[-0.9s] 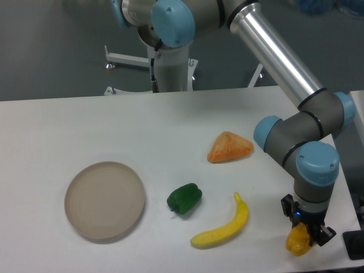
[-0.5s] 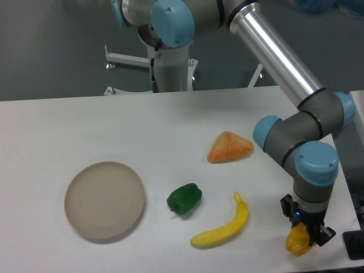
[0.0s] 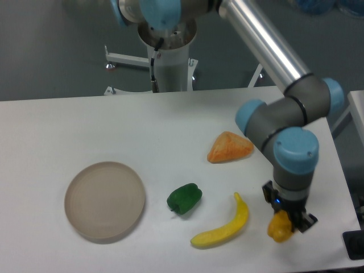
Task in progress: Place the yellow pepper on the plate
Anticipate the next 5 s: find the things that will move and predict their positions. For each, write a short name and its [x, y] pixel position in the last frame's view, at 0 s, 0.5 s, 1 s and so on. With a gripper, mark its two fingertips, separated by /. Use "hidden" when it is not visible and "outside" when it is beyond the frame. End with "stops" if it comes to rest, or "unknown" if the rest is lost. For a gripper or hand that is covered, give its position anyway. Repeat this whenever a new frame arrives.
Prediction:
yellow pepper: [282, 226] [230, 198] [155, 190] [116, 185] [106, 185] stops
gripper: [295, 230]/[280, 216] [242, 198]/[226, 186] [165, 187]/[149, 178] [119, 180]/[104, 172] [112, 183]/[97, 175] [113, 185]/[98, 177] [113, 186]/[97, 177] [115, 187]/[91, 174] [130, 192]/[102, 178] [191, 188]/[164, 170] [230, 193]/[202, 175]

